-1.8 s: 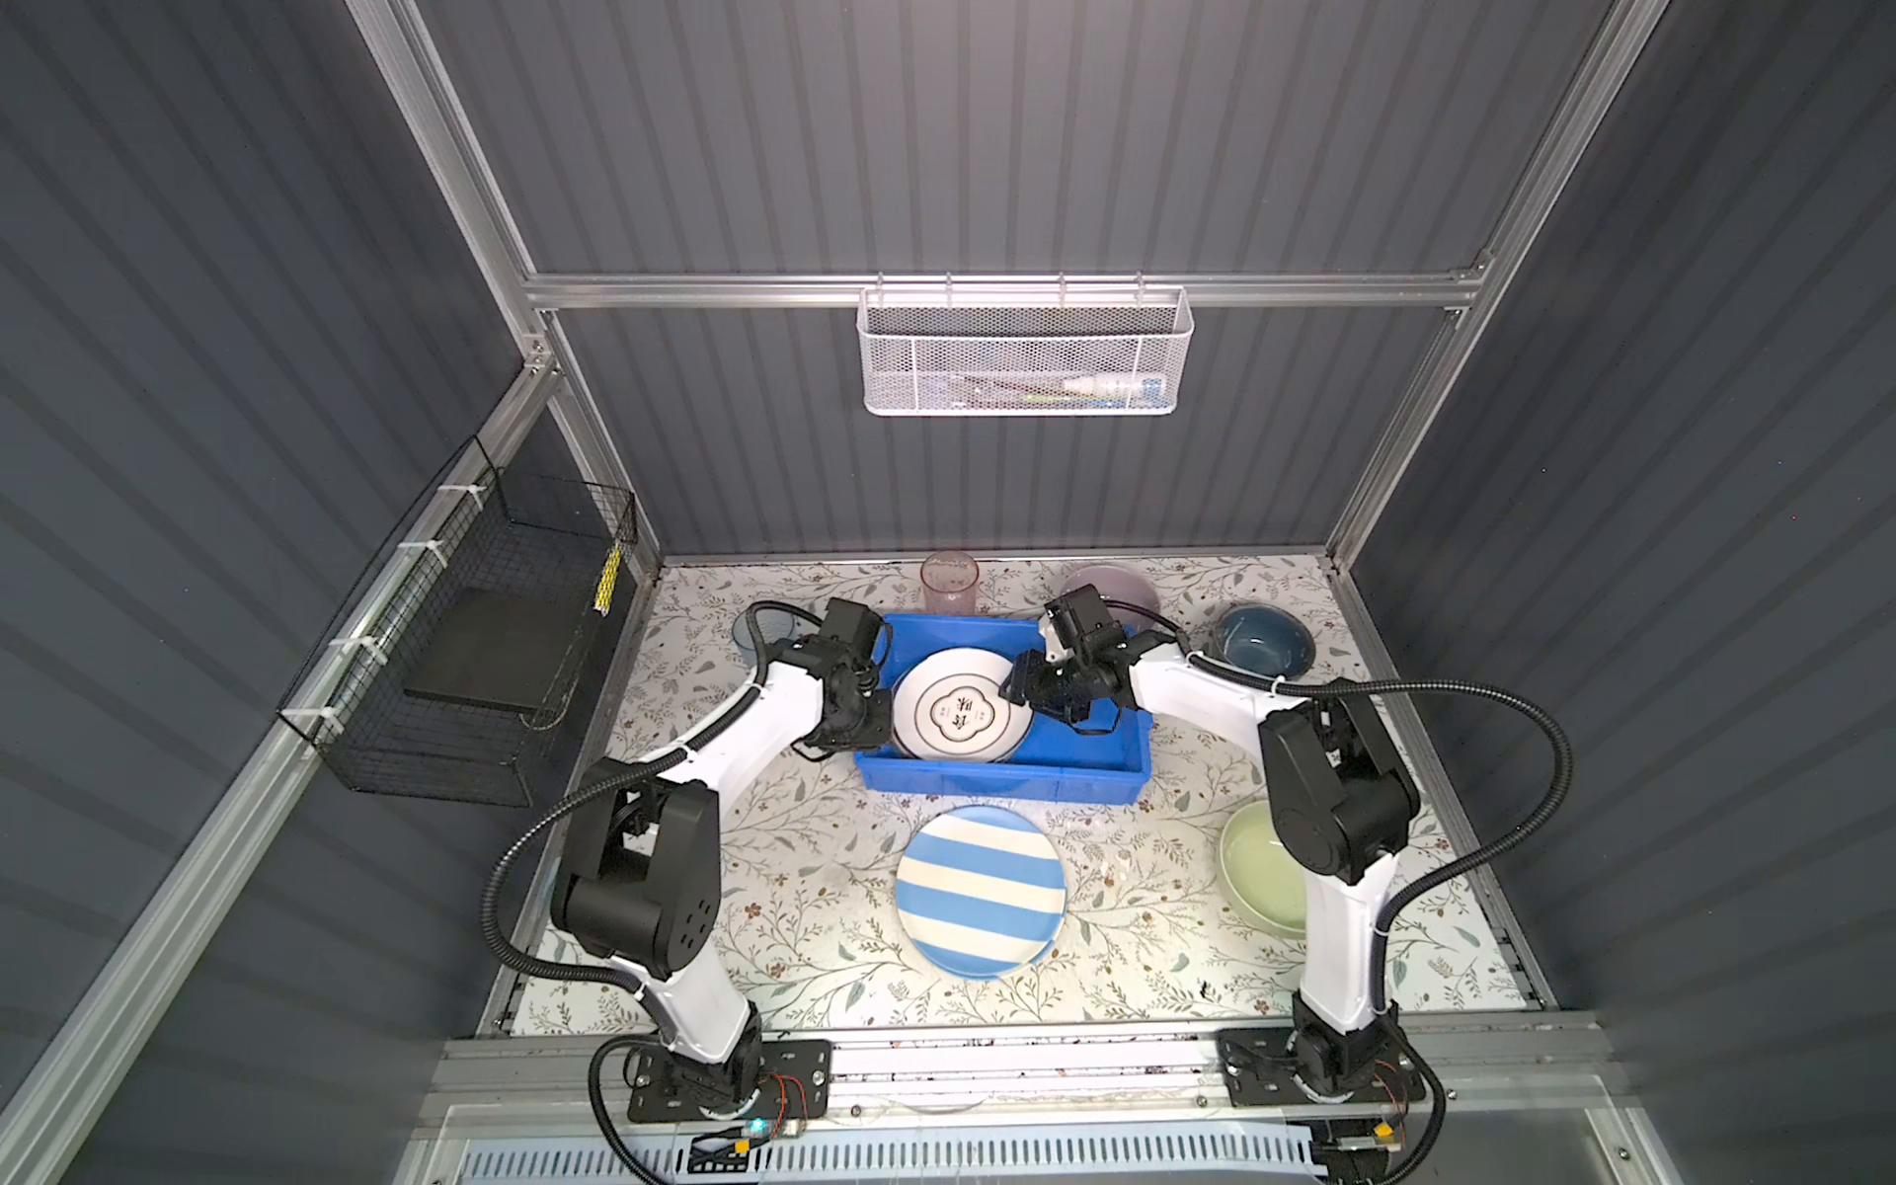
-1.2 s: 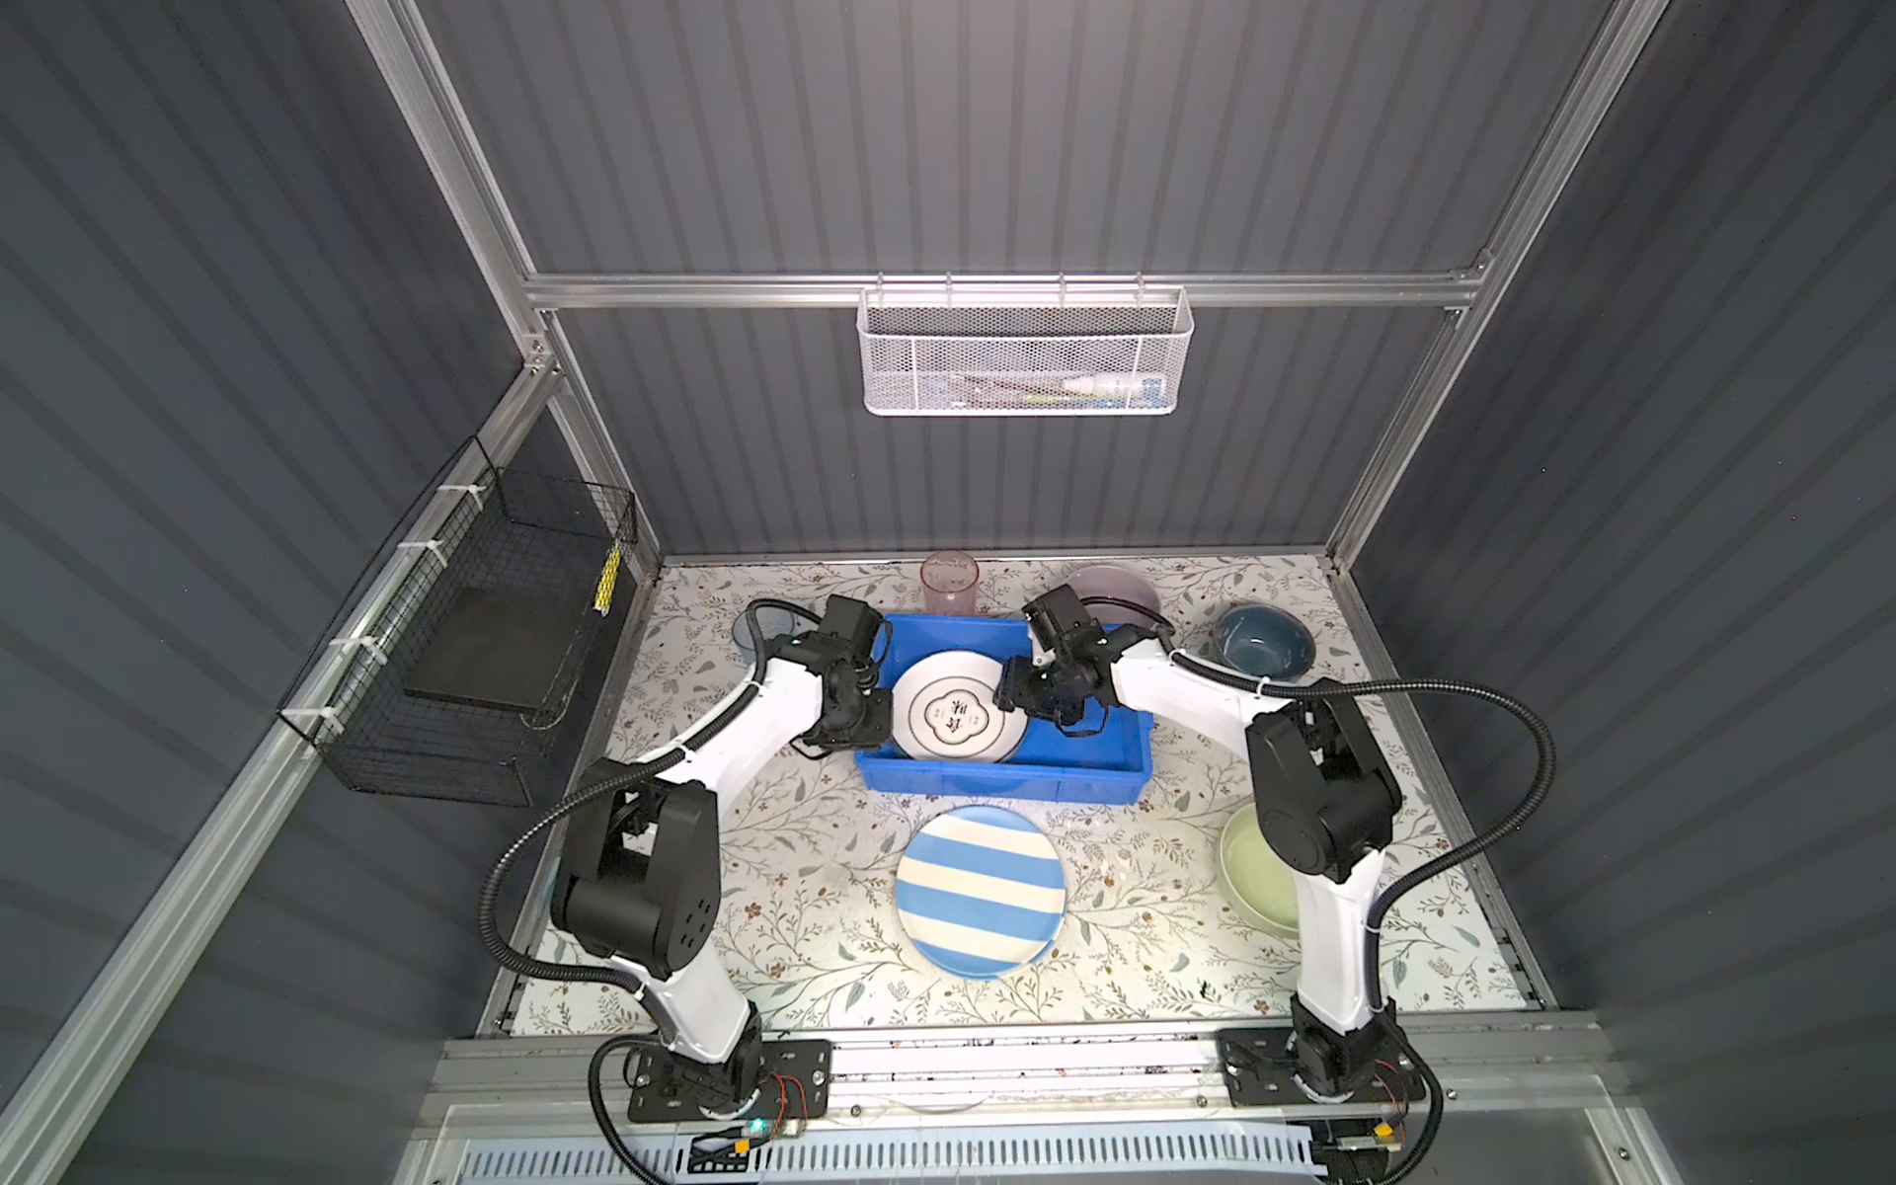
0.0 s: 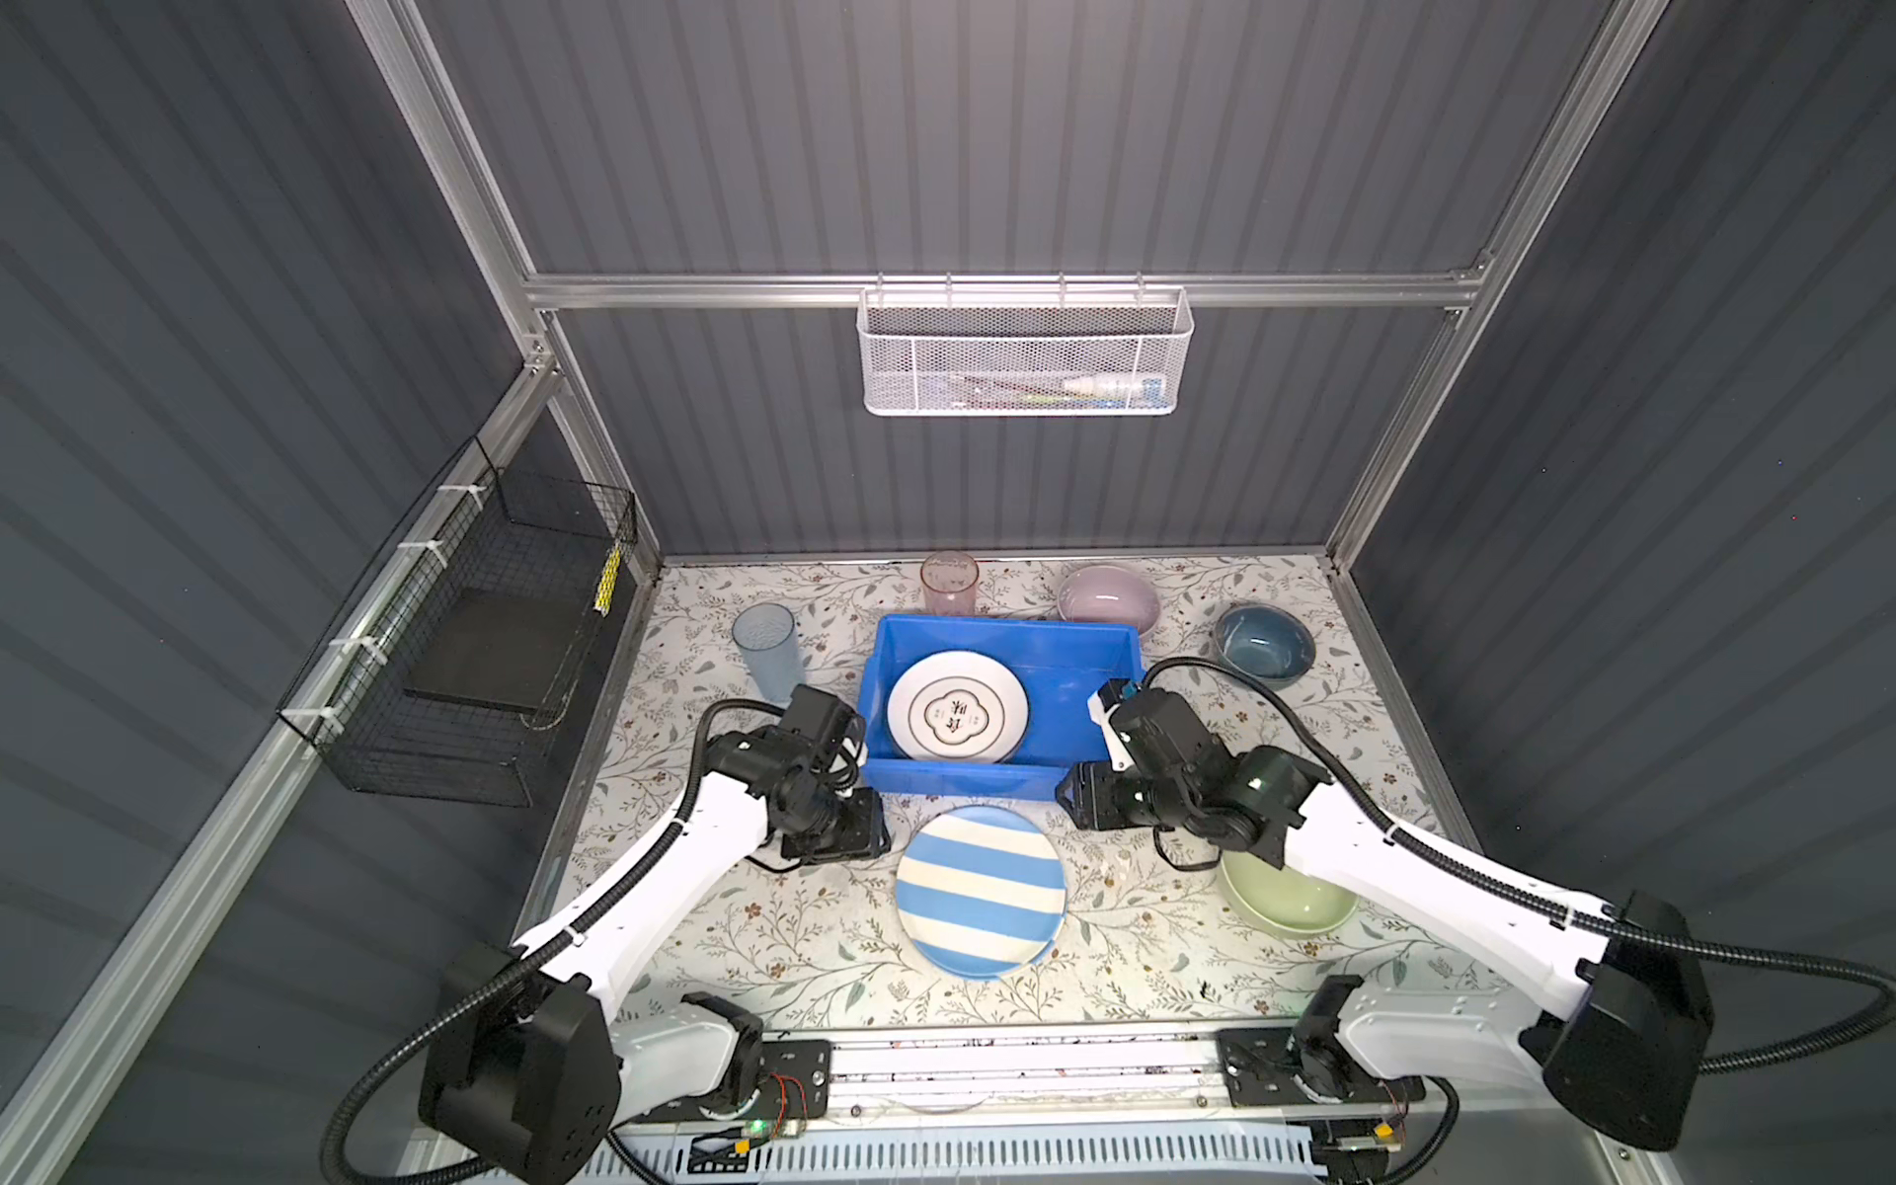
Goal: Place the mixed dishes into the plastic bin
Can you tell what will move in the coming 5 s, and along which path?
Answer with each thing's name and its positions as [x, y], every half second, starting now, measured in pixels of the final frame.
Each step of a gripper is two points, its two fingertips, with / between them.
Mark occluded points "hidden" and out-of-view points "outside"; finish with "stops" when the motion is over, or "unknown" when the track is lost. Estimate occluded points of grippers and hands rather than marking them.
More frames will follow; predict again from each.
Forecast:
robot's left gripper: [858, 843]/[891, 841] [885, 868]/[907, 864] [896, 873]/[910, 871] [906, 872]/[911, 871] stops
robot's right gripper: [1058, 793]/[1098, 790] [1068, 868]/[1093, 868] [1056, 894]/[1074, 896] [1046, 892]/[1061, 893] [1060, 891]/[1074, 893] [1066, 897]/[1080, 899] [1065, 898]/[1080, 900] [1067, 898]/[1081, 899] [1065, 894]/[1077, 895] [1060, 879]/[1068, 881] [1049, 872]/[1055, 874]

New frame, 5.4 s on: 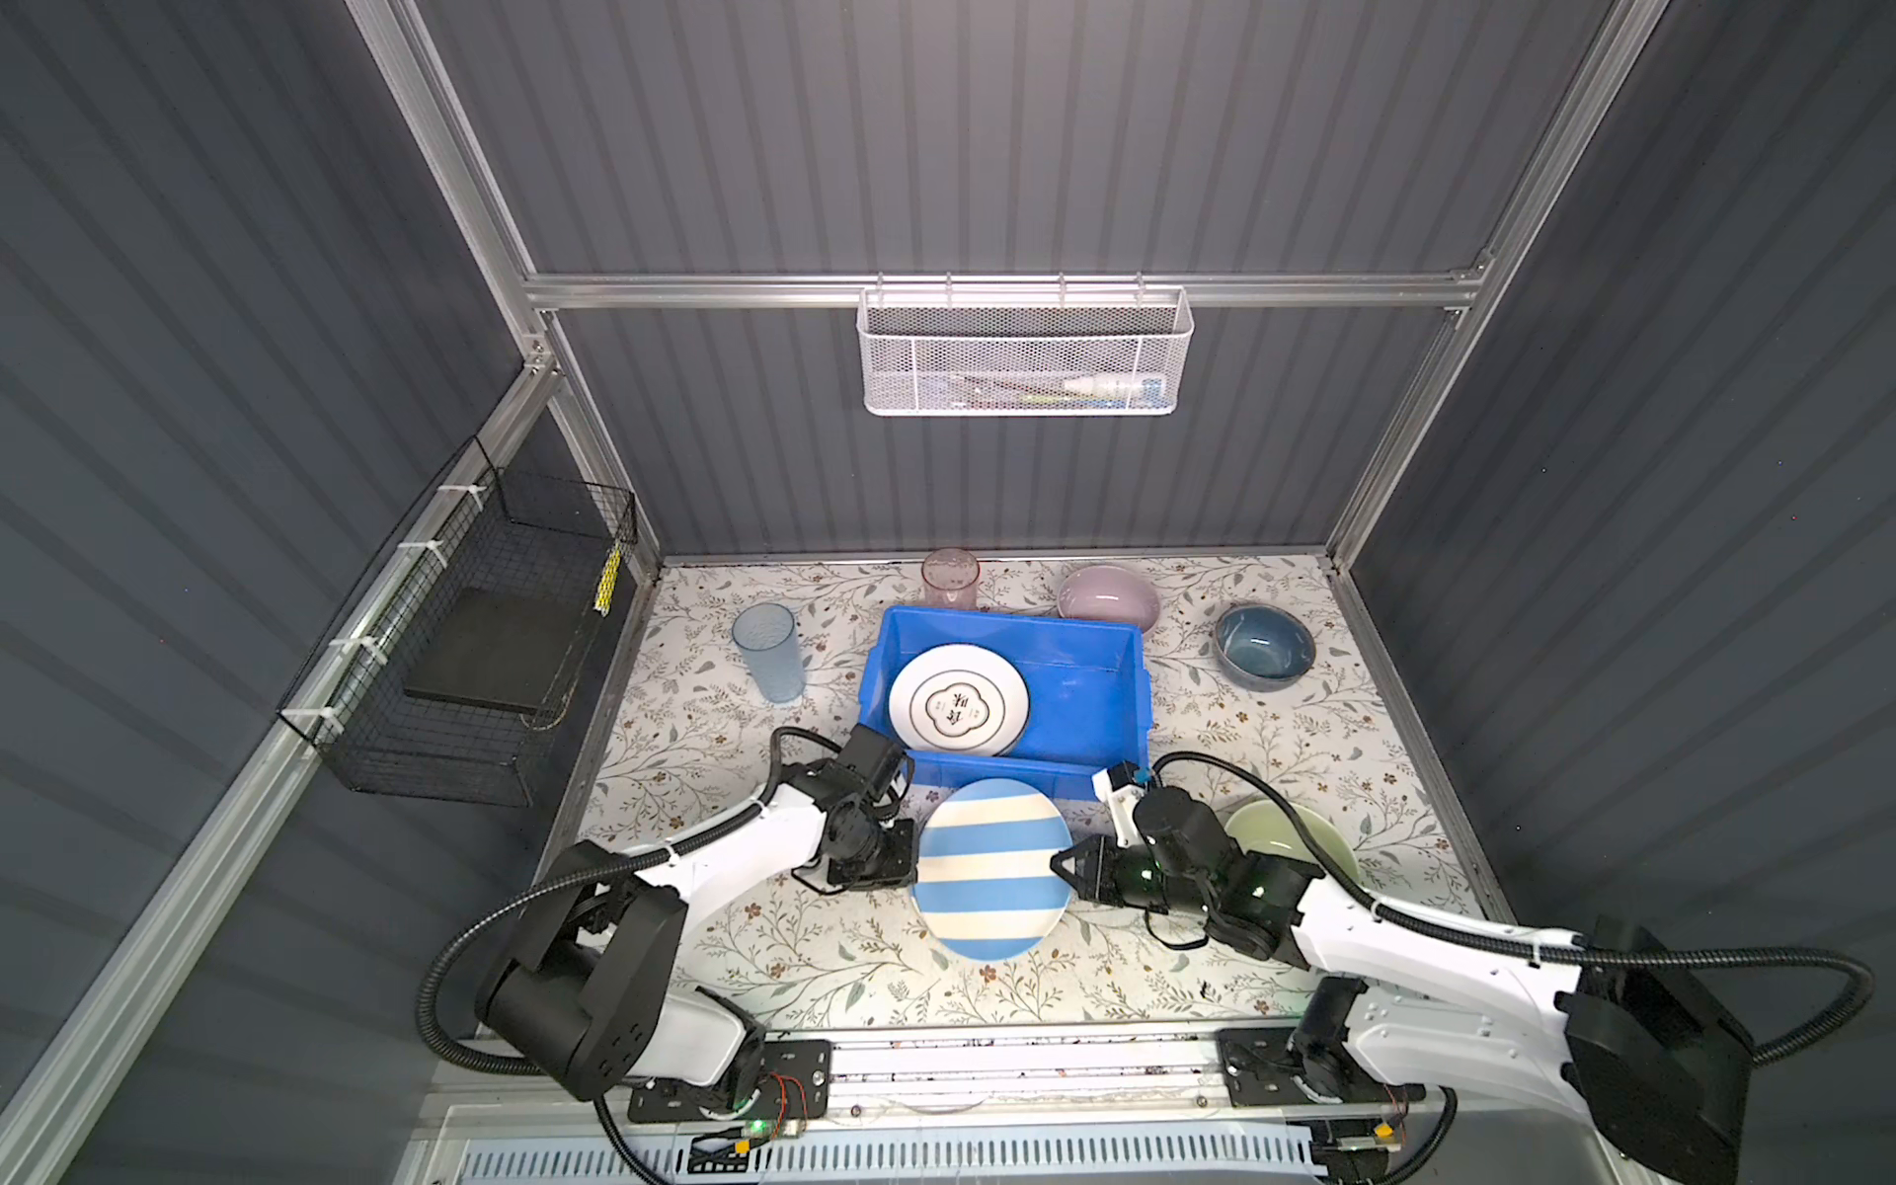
blue and white striped plate: [995, 865] [1013, 871] [1025, 767] [1037, 664] [995, 670] [972, 684] [965, 694] stops
robot's left gripper: [904, 871]/[917, 869] [883, 818]/[912, 816] [841, 728]/[876, 721] [847, 711]/[875, 707] [852, 715]/[872, 712] [862, 715]/[875, 713] stops
robot's right gripper: [1053, 864]/[1055, 864] [1074, 860]/[1076, 860] [1126, 746]/[1128, 747] [1092, 663]/[1094, 664] [1048, 665]/[1050, 666] [1018, 683]/[1021, 685] [1011, 689]/[1022, 697] [1009, 707]/[1026, 715] [998, 715]/[1029, 721] [1002, 695]/[1051, 697] [996, 706]/[1047, 708]

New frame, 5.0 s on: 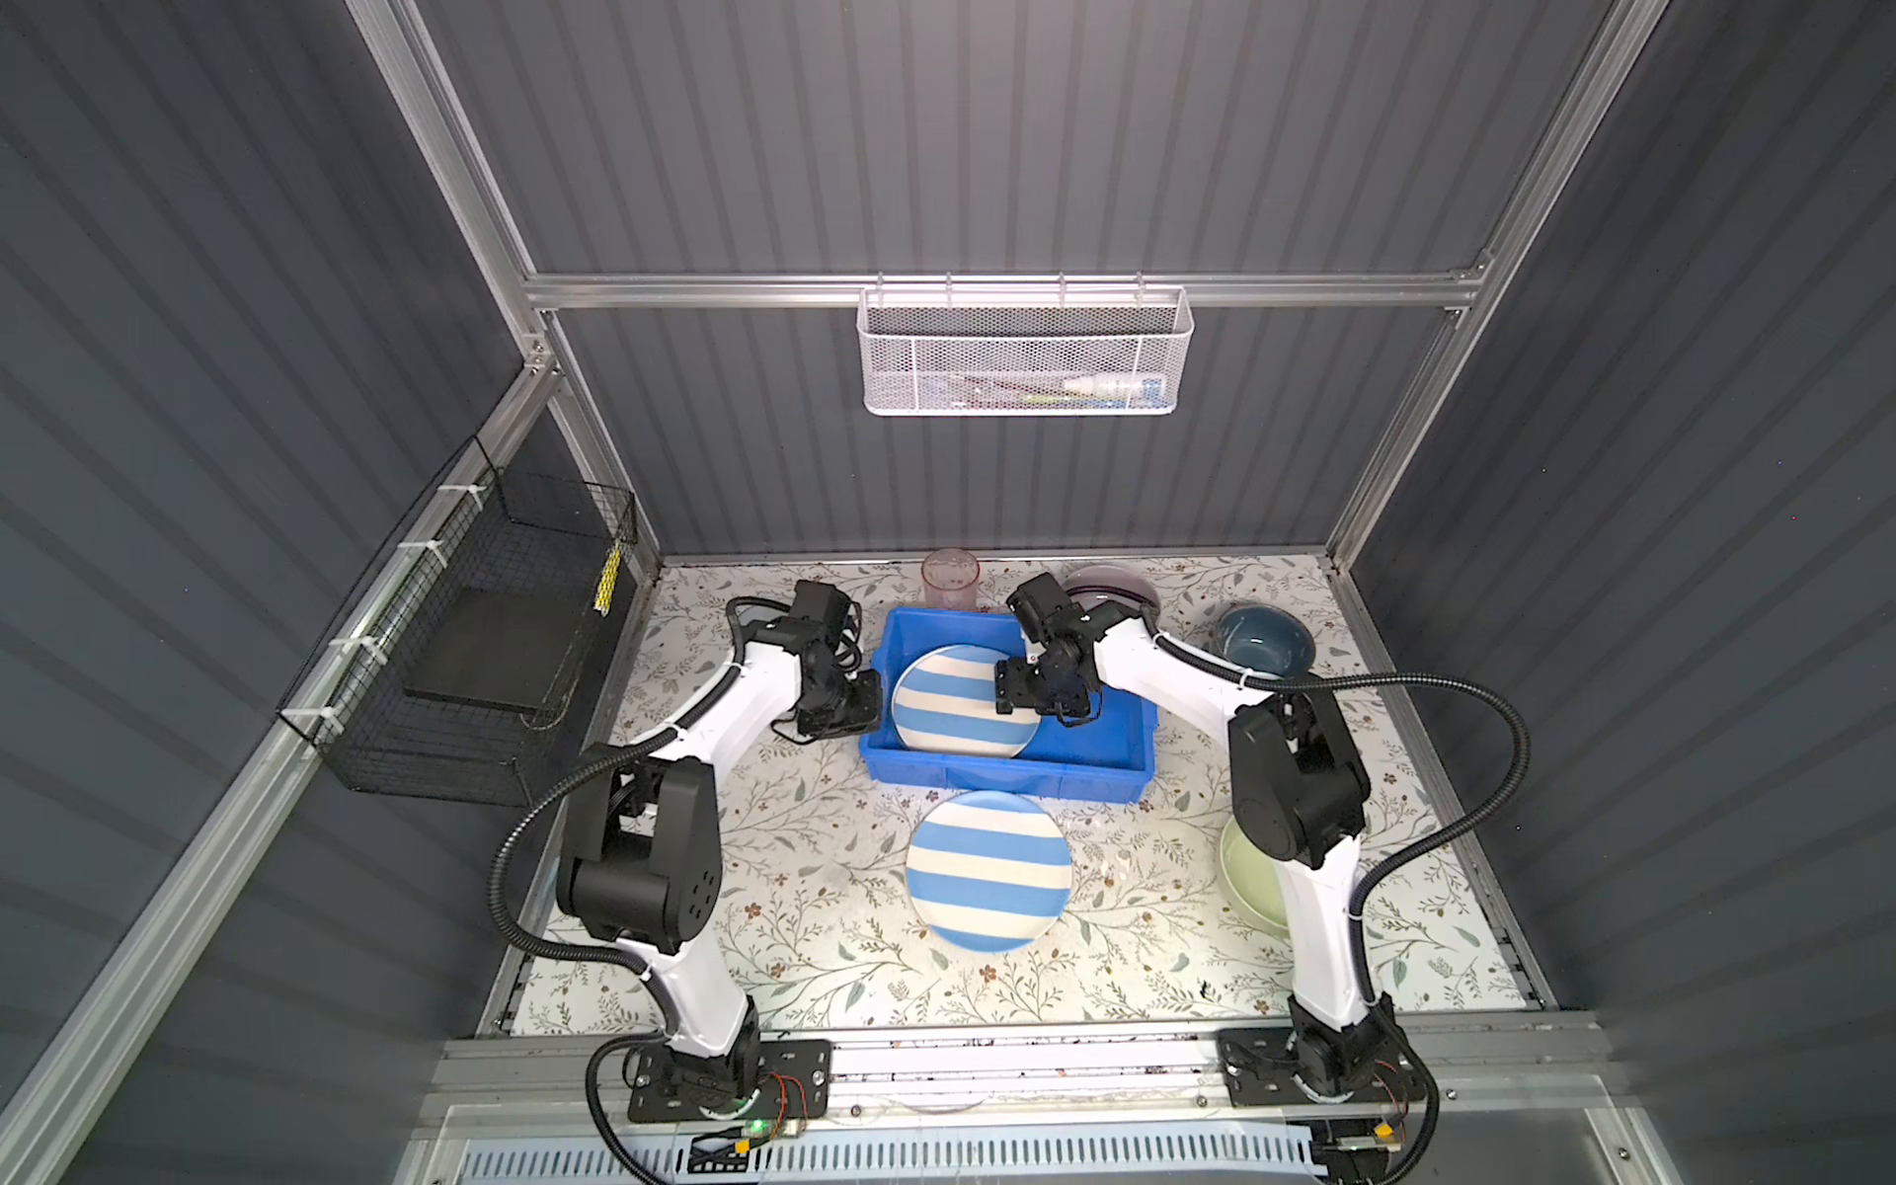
robot's left gripper: [870, 721]/[880, 720] [870, 721]/[880, 720] [857, 717]/[889, 712] [844, 755]/[882, 750] [855, 839]/[884, 834] [890, 866]/[908, 862] [904, 867]/[914, 865] [899, 872]/[907, 870] [901, 871]/[907, 869] [896, 869]/[908, 867] [873, 840]/[898, 835]
robot's right gripper: [996, 706]/[1047, 708] [980, 705]/[1030, 711] [991, 696]/[1044, 699] [1031, 726]/[1081, 730] [1055, 822]/[1089, 823] [1064, 862]/[1094, 866] [1046, 870]/[1079, 875] [1035, 870]/[1064, 875] [1028, 869]/[1049, 873] [1034, 874]/[1042, 875] [1025, 866]/[1027, 867]

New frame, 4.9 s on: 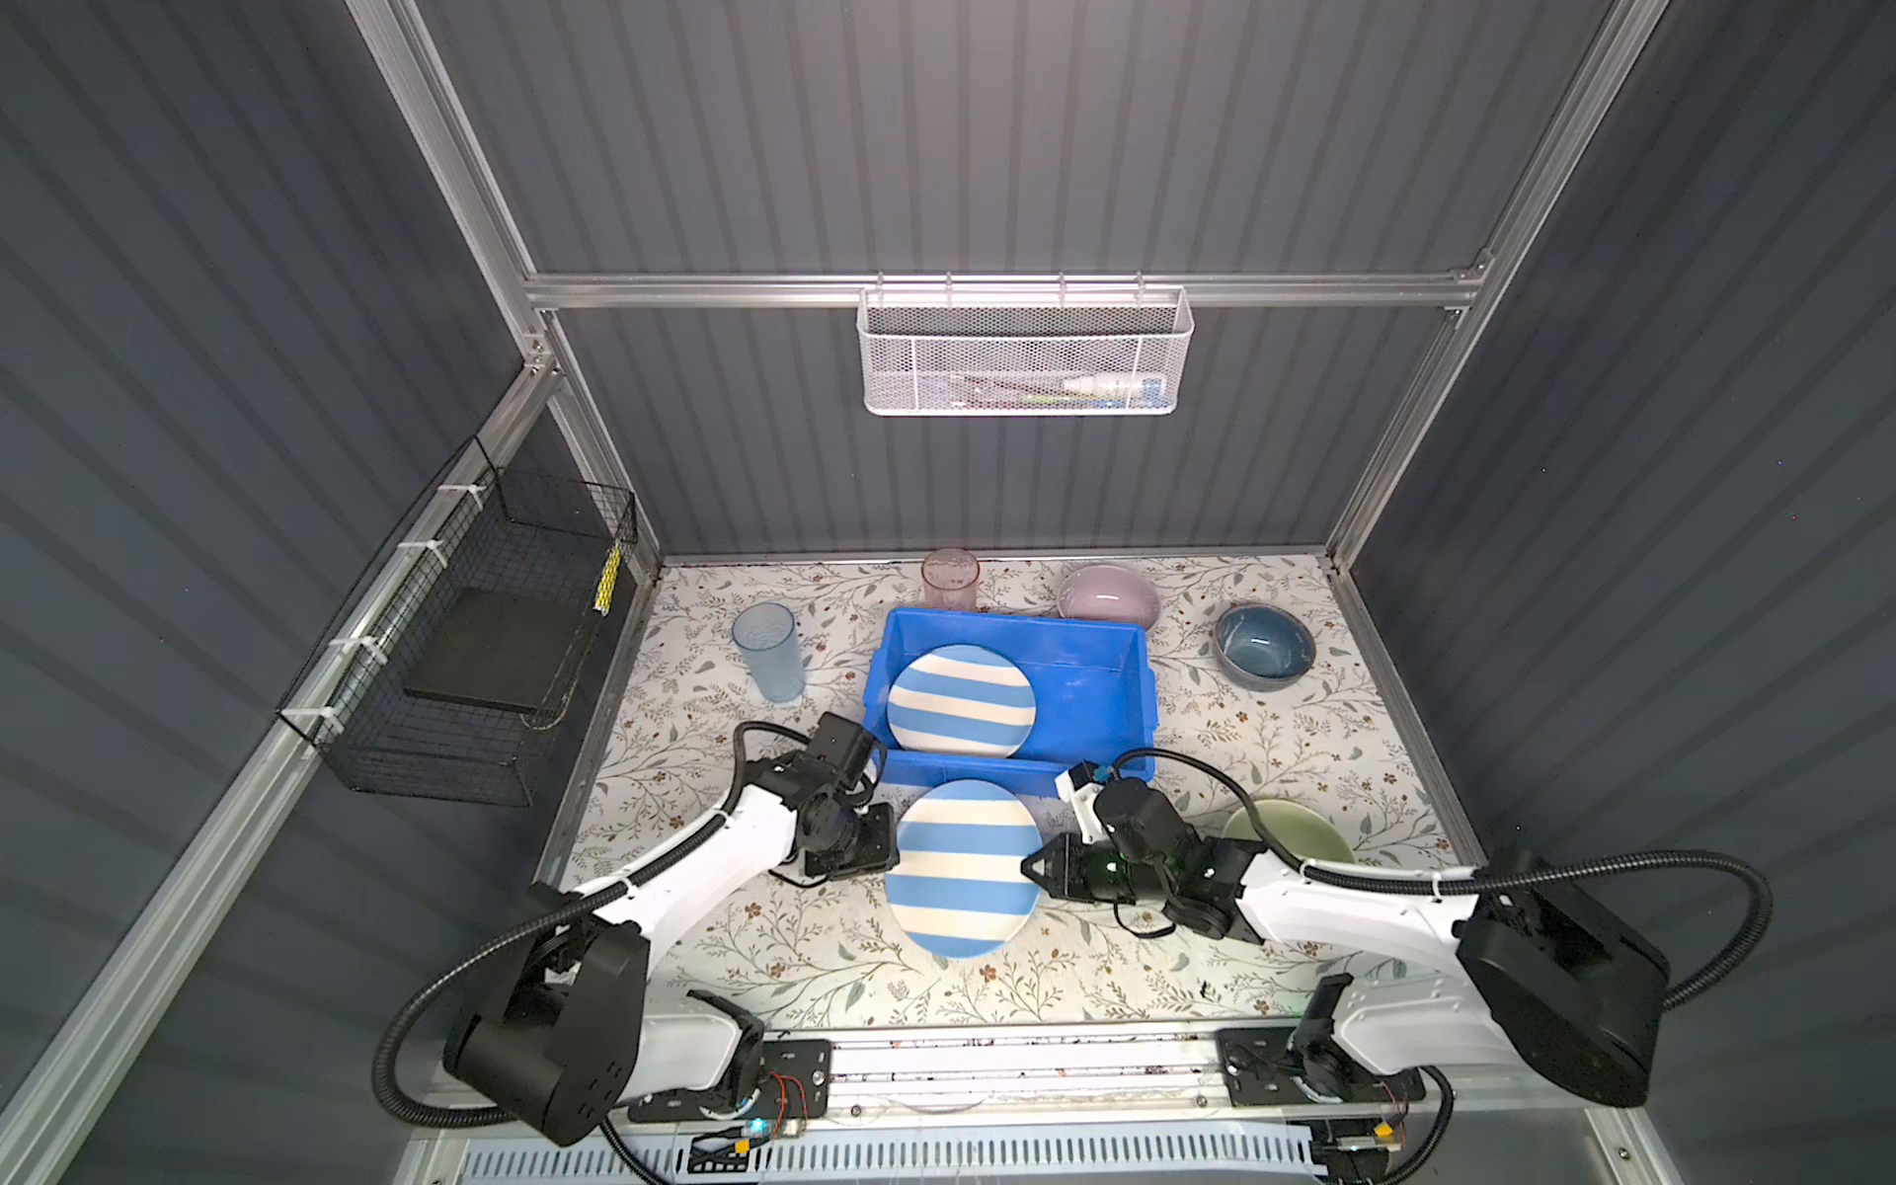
blue and white striped plate: [963, 868] [981, 847] [1028, 717] [1010, 667] [978, 673] [965, 689] stops
robot's left gripper: [877, 856]/[899, 852] [861, 797]/[891, 791] [843, 737]/[866, 732] [859, 732]/[878, 729] stops
robot's right gripper: [1024, 868]/[1027, 869] [1042, 840]/[1044, 840] [1089, 727]/[1091, 727] [1062, 668]/[1063, 669] [1026, 685]/[1027, 686] [1010, 696]/[1013, 698] [1004, 704]/[1020, 713] [1016, 708]/[1042, 716] [1015, 714]/[1053, 721] [1002, 727]/[1042, 732] [993, 715]/[1031, 723]

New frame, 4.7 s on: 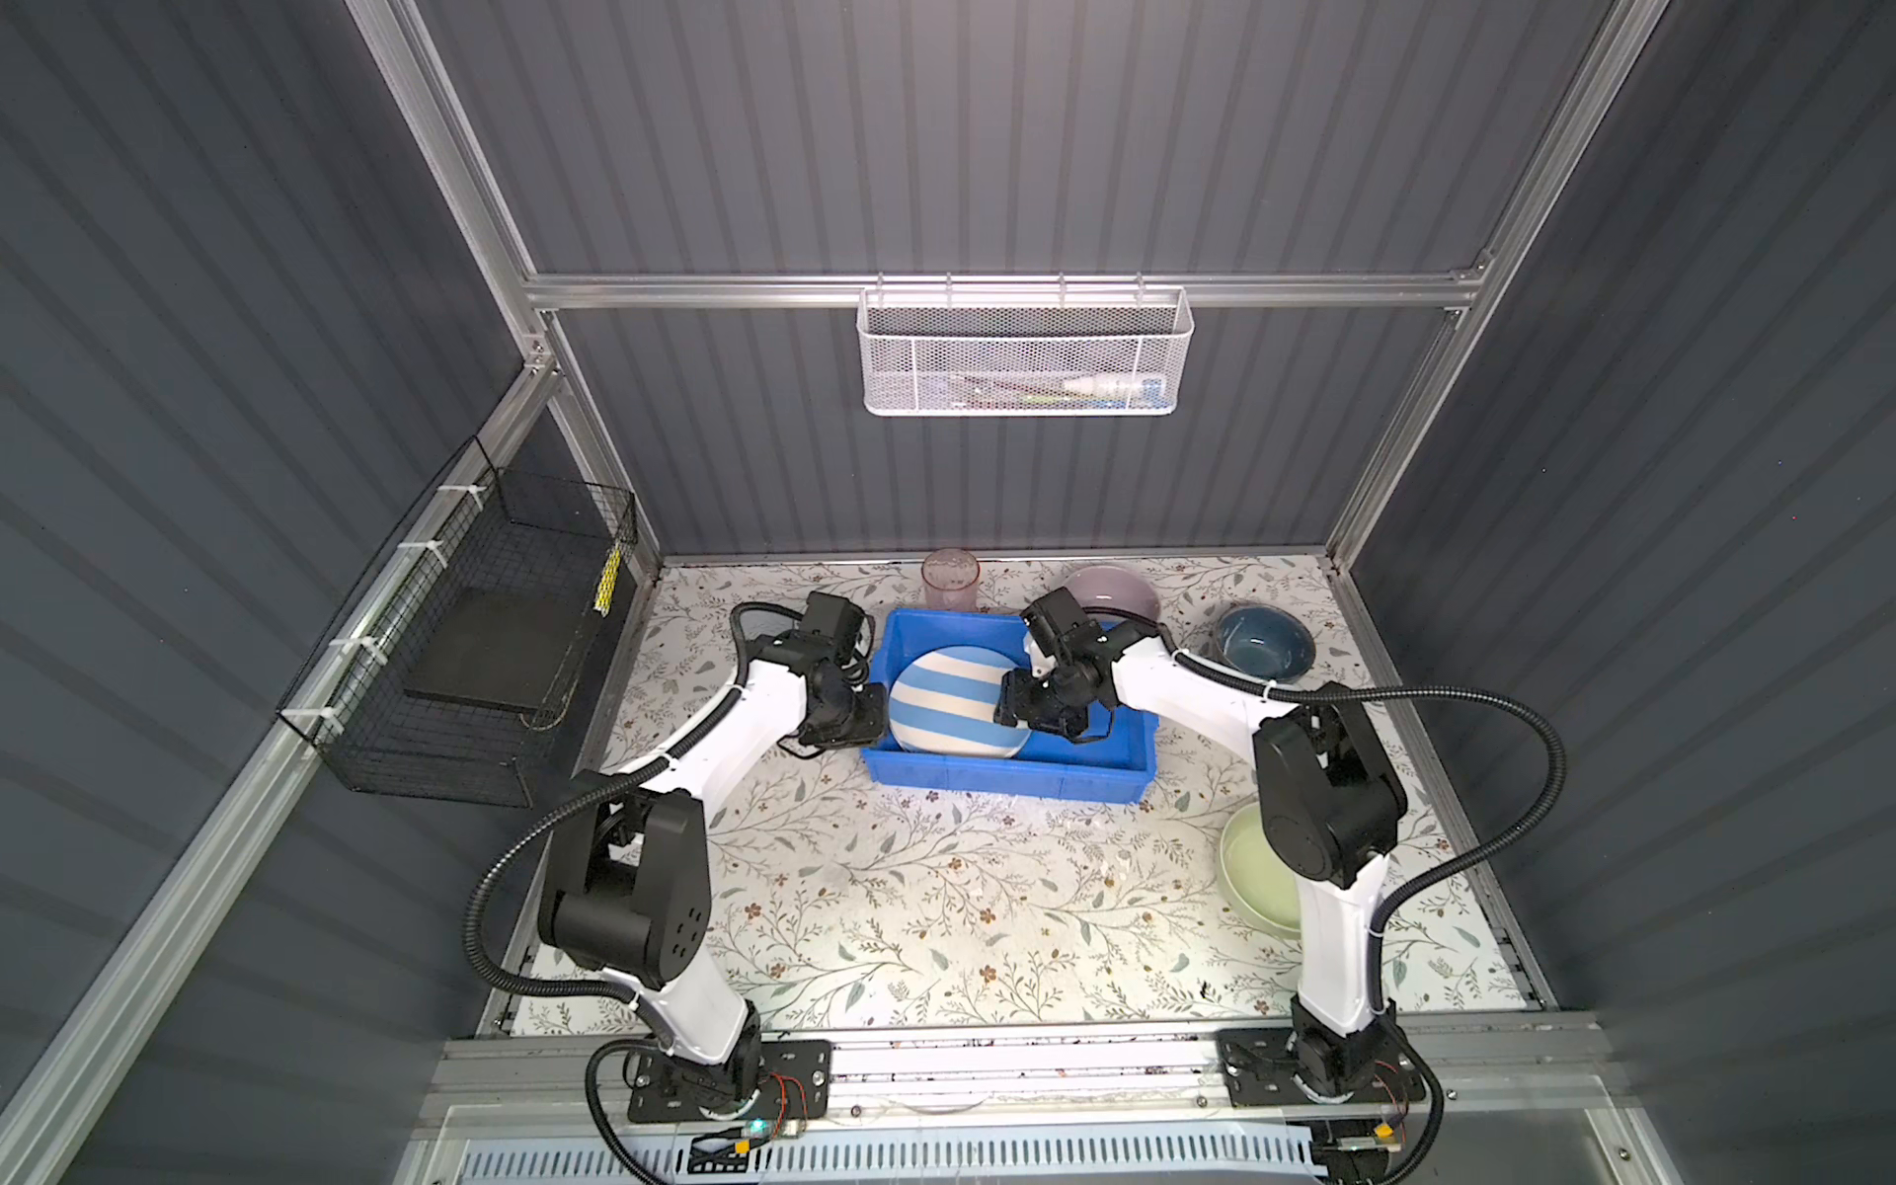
light green bowl: [1289, 868] [1289, 868] [1289, 868] [1289, 868] [1289, 868] [1286, 864] [1278, 852] [1263, 835] [1245, 816] stops
robot's left gripper: [866, 730]/[881, 729] [866, 731]/[881, 729] [865, 732]/[880, 731] [853, 719]/[887, 716] [838, 701]/[887, 698] [835, 716]/[884, 713] stops
robot's right gripper: [994, 719]/[1033, 725] [992, 713]/[1030, 721] [993, 709]/[1035, 717] [1079, 698]/[1130, 703] [1217, 784]/[1264, 800] [1207, 835]/[1241, 848] [1202, 835]/[1214, 839] [1182, 801]/[1192, 804] [1161, 783]/[1192, 790] [1281, 793]/[1322, 811] [1274, 832]/[1298, 846]

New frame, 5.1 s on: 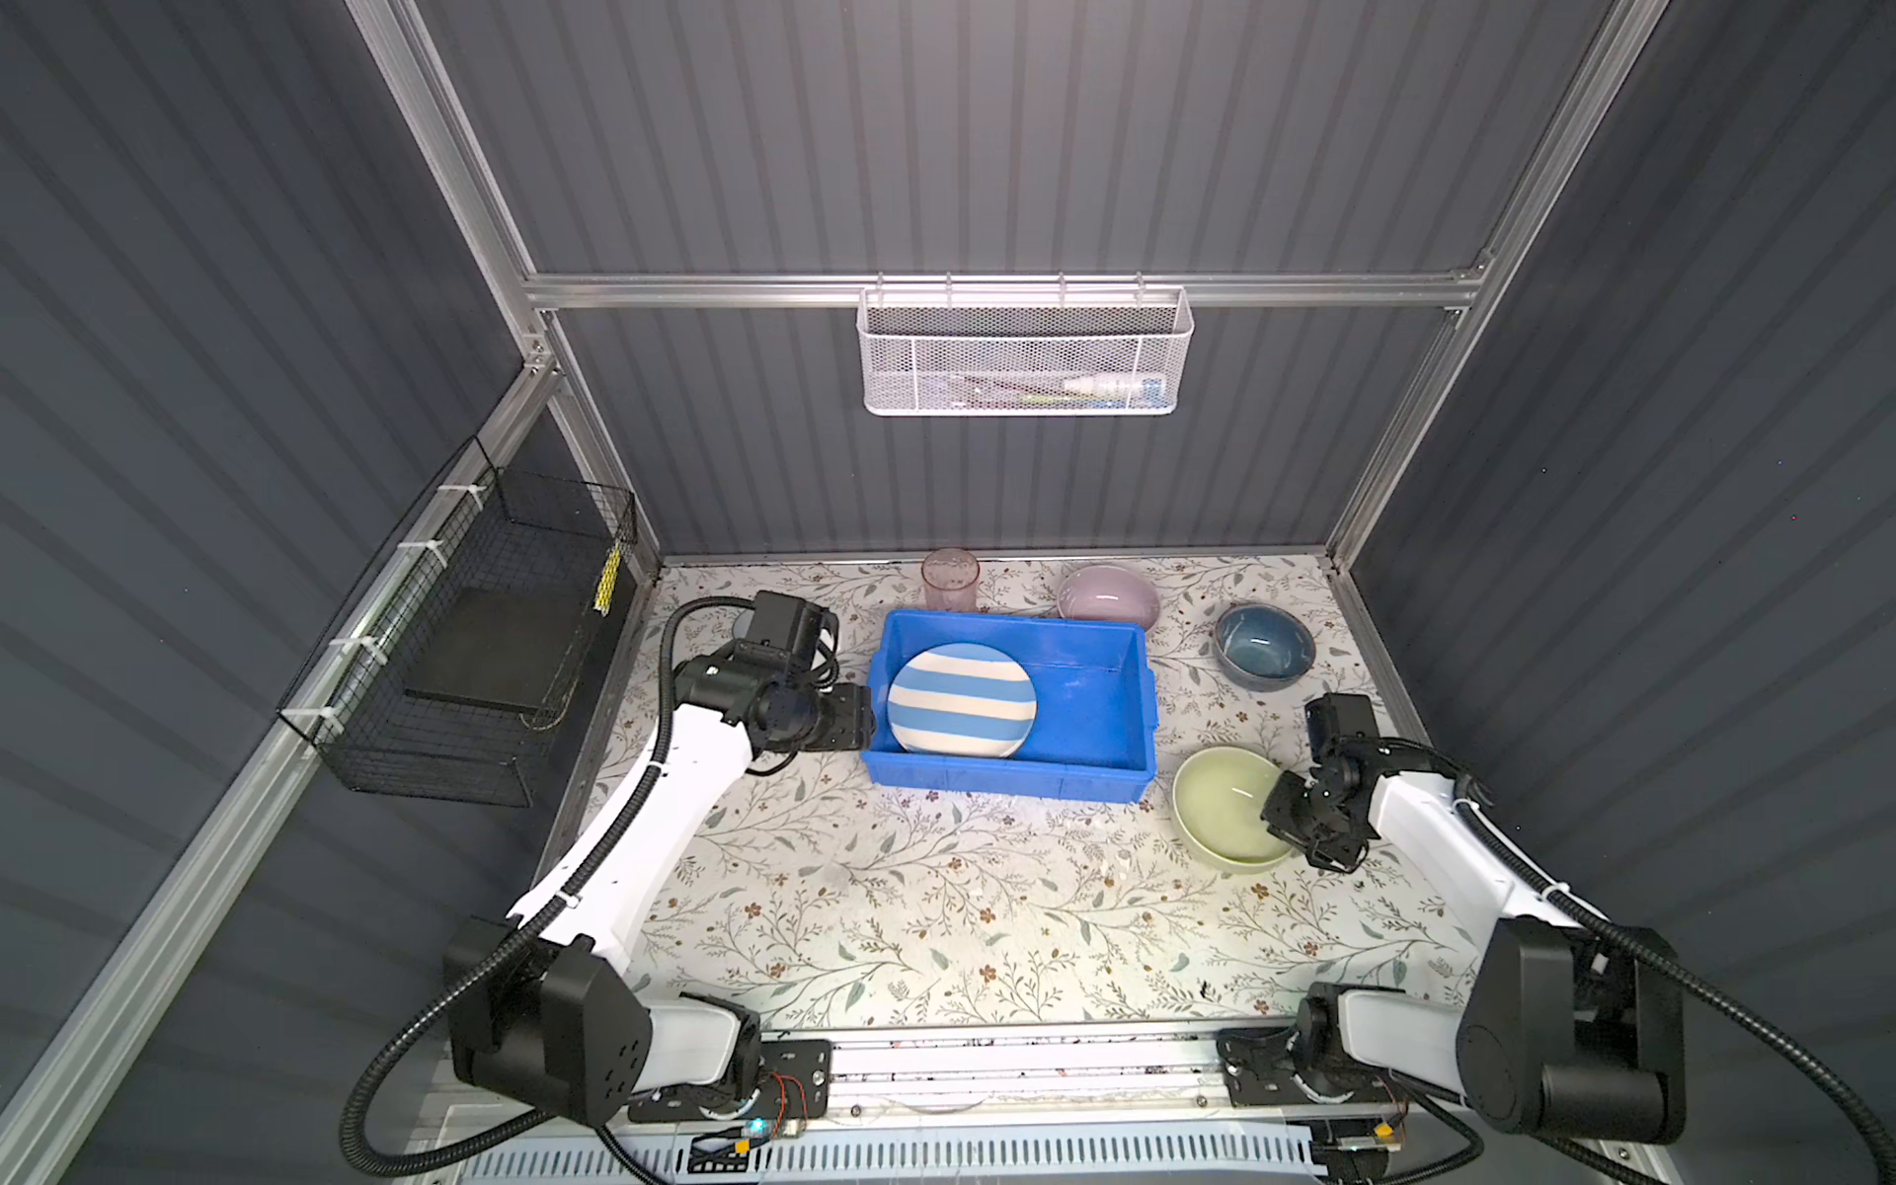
light green bowl: [1235, 809] [1241, 803] [1217, 720] [1149, 657] [1014, 624] [981, 650] [968, 661] stops
robot's right gripper: [1276, 831]/[1295, 843] [1291, 835]/[1298, 838] [1317, 750]/[1324, 753] [1189, 657]/[1196, 659] [1057, 628]/[1062, 629] [1026, 665]/[1032, 666] [1014, 669]/[1020, 669] [1012, 678]/[1018, 679] [998, 674]/[1014, 676] [1006, 636]/[1051, 641] [1091, 690]/[1139, 694]

